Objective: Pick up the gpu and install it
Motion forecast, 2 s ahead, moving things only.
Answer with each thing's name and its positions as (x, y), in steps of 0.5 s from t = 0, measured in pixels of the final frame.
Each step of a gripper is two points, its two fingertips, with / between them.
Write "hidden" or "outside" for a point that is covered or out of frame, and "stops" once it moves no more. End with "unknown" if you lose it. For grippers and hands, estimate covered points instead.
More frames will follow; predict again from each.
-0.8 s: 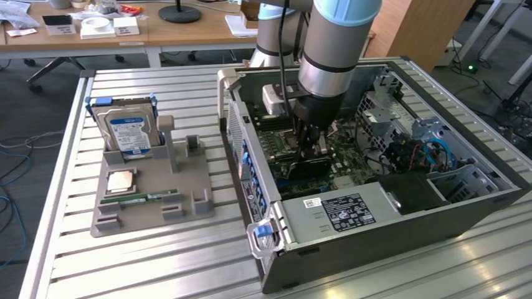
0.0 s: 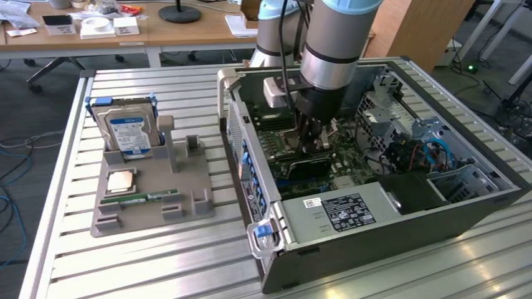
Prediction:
robot gripper: (304, 155)/(303, 149) (306, 151)/(304, 145) (307, 148)/(305, 141) (309, 147)/(306, 139) (309, 145)/(307, 137)

